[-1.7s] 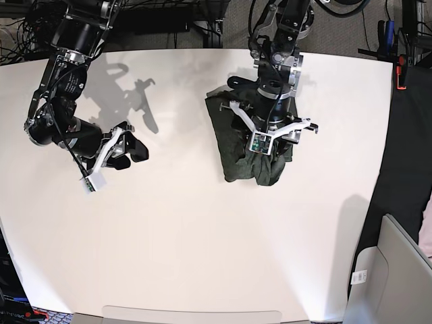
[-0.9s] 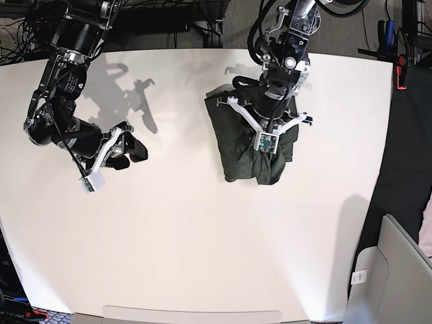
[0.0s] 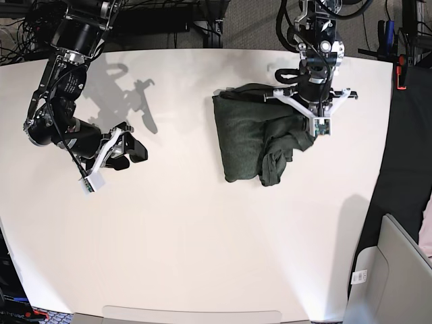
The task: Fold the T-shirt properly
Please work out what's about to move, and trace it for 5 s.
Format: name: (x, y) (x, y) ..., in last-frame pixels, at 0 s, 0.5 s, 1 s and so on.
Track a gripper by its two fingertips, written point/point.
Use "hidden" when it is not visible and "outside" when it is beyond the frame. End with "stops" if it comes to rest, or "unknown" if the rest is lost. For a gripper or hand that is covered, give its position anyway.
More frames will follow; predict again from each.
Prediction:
dark green T-shirt: (260, 131) (264, 128) (268, 126) (268, 129) (269, 128) (269, 128) (273, 133) (276, 144) (255, 161) (208, 160) (194, 162)
robot's left gripper: (306, 125)/(304, 126) (314, 102)/(312, 103) (302, 91)/(301, 92) (309, 90)/(293, 93) (325, 77)/(313, 80) (287, 86)/(282, 87) (291, 98)/(286, 99) (322, 126)/(317, 126) (300, 162)/(295, 162) (247, 176)/(243, 174) (279, 210)/(274, 208)
robot's right gripper: (145, 151)/(129, 159) (146, 151)/(130, 159) (163, 163)/(147, 172) (199, 198)/(182, 210) (235, 207)/(221, 226) (229, 188)/(227, 190) (225, 164)/(224, 166) (196, 147)/(195, 149) (192, 134)/(191, 136) (178, 129)/(176, 131) (187, 124)/(185, 126)

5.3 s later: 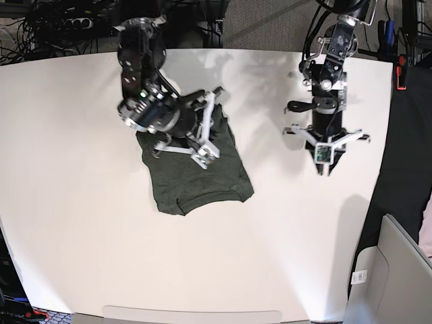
dark green T-shirt: (194, 162) (193, 162) (184, 164) (161, 166) (139, 168) (134, 168) stops
robot's left gripper: (325, 174)/(319, 173) (365, 143)/(360, 143) (382, 133)/(377, 134) (382, 133)/(377, 134) (381, 131)/(376, 132) (374, 88)/(369, 89) (370, 42)/(365, 43) (348, 3)/(343, 3) outside outside outside
robot's right gripper: (210, 128)/(209, 130) (229, 154)/(227, 155) (214, 159)/(212, 161) (164, 172)/(162, 173) (189, 182)/(187, 183) (161, 123)/(160, 125) (88, 83)/(86, 84) (57, 1)/(54, 2) outside outside (153, 11)/(151, 11)

